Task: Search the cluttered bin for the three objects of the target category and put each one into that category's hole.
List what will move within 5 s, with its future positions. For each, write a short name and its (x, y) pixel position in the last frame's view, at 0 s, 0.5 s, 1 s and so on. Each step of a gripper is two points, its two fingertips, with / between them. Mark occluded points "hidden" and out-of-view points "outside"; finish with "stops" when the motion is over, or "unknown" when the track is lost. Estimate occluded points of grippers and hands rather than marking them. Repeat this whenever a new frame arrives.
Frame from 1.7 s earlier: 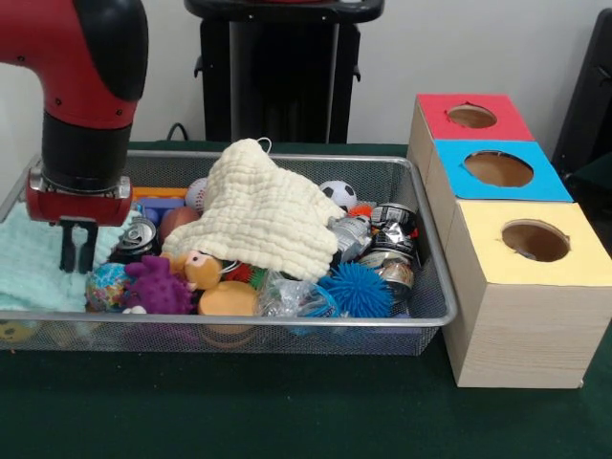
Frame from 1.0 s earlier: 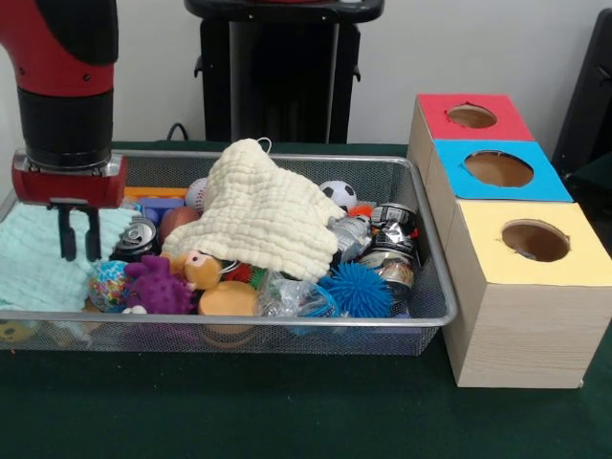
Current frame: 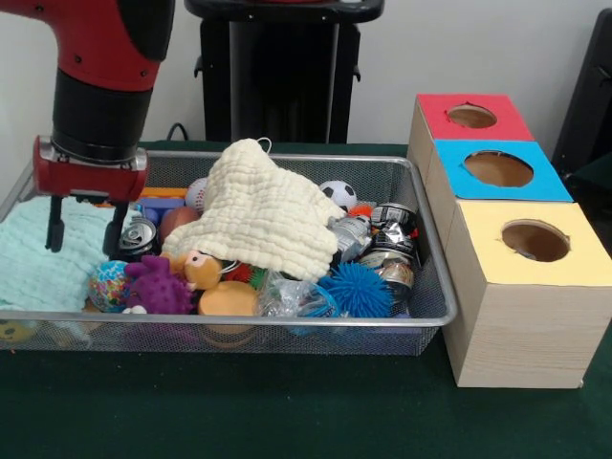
mint green towel: (49, 259) (48, 260) (40, 257) (39, 258) (40, 258) (65, 262) (134, 261) (203, 253) (227, 247) stops
gripper: (95, 257)/(54, 256) (78, 273)/(39, 273) (33, 285)/outside (30, 298)/outside (14, 295)/(13, 295) (49, 292)/(49, 292) (155, 267)/(155, 267) (247, 234)/(247, 234) (302, 220)/(268, 235) (264, 191)/(227, 201) (187, 117)/(145, 119)

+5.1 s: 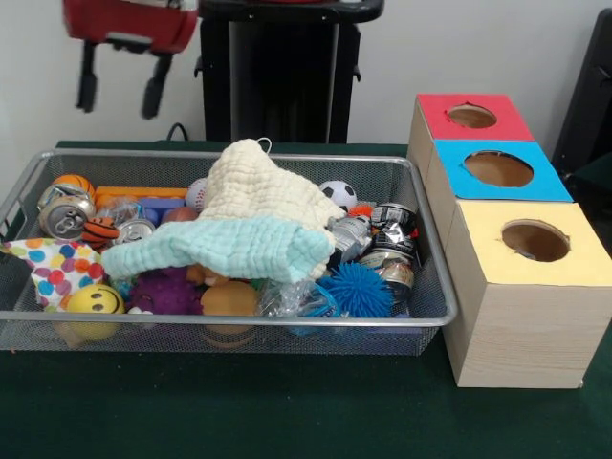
colorful polka-dot napkin: (60, 271) (60, 271) (60, 271) (60, 271) (60, 271) (61, 271) (67, 270) (68, 268) (69, 262) (74, 255) (71, 266)
gripper: (153, 113)/(107, 111) (48, 220)/outside (67, 259)/(26, 257) (91, 248)/(52, 248) (51, 235)/(9, 232) (1, 257)/outside (25, 276)/outside (44, 277)/(4, 276) (69, 267)/(30, 266) (79, 260)/(42, 259) (78, 273)/(40, 273)

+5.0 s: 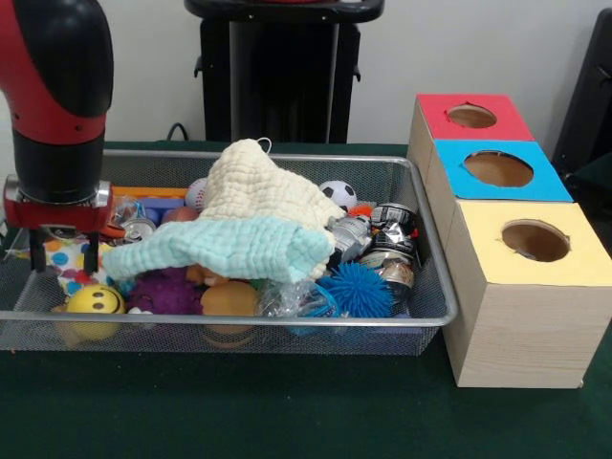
colorful polka-dot napkin: (72, 265) (65, 275) (63, 274) (69, 271) (82, 263) (91, 249) (98, 195) (91, 105) (167, 40) (292, 75) (447, 120)
gripper: (78, 271)/(40, 271) (91, 304)/(54, 305) (89, 308)/(53, 308) (94, 303)/(59, 303) (106, 288)/(81, 288) (96, 282)/(96, 282) (104, 229)/(104, 229) (68, 123)/(68, 123) (151, 74)/(151, 74) (301, 111)/(301, 111) (453, 149)/(453, 149)

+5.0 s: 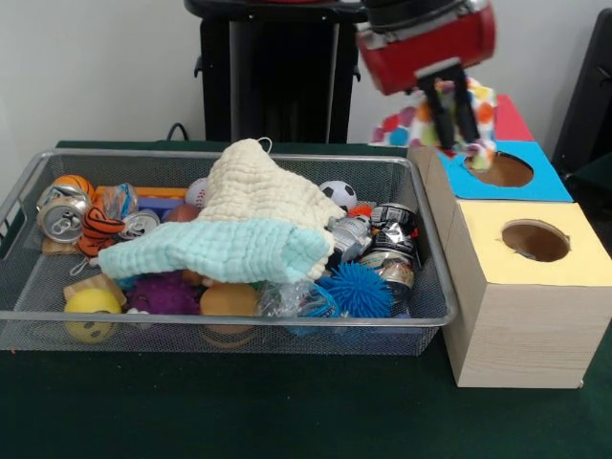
colorful polka-dot napkin: (447, 120) (535, 142) (510, 199) (474, 218) (470, 221) (478, 229) (497, 239) (523, 233) (518, 227) (517, 228) (517, 233)
gripper: (452, 148)/(452, 148) (549, 162)/(549, 162) (524, 219)/(524, 219) (478, 246)/(478, 246) (473, 246)/(473, 246) (479, 252)/(479, 252) (498, 261)/(498, 261) (523, 258)/(523, 258) (520, 249)/(520, 249) (512, 258)/(512, 258) (513, 274)/(513, 274)

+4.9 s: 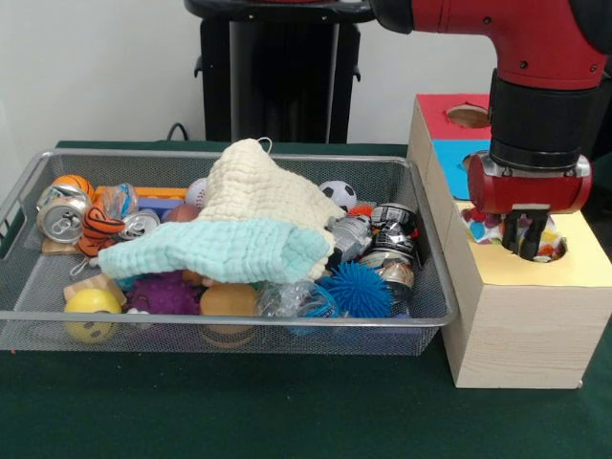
colorful polka-dot napkin: (517, 233) hidden hidden hidden (531, 238) (527, 236) stops
gripper: (512, 268)/(512, 268) (511, 314)/(511, 314) (513, 314)/(511, 314) (513, 310)/(509, 309) (518, 253)/(507, 252) (506, 190)/(506, 190) (491, 179)/(491, 179) (466, 171)/(466, 171) (445, 159)/(397, 152) (402, 160)/(402, 160) (434, 172)/(434, 172)

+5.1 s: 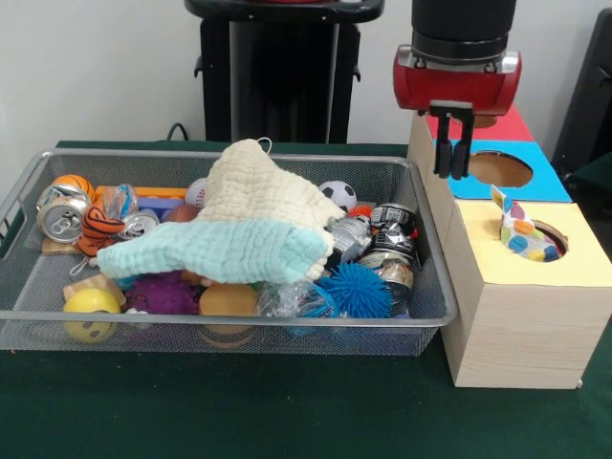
colorful polka-dot napkin: (526, 235) (526, 235) (527, 235) (527, 235) (527, 235) (528, 235) (534, 233) (535, 233) (539, 236) (543, 240) (545, 249)
gripper: (447, 176)/(447, 176) (476, 183)/(476, 183) (468, 197)/(468, 197) (462, 204)/(462, 204) (465, 204)/(465, 204) (477, 204)/(477, 204) (496, 205)/(496, 205) (499, 208)/(499, 208) (510, 224)/(510, 224) (518, 235)/(518, 235) (516, 251)/(516, 251)

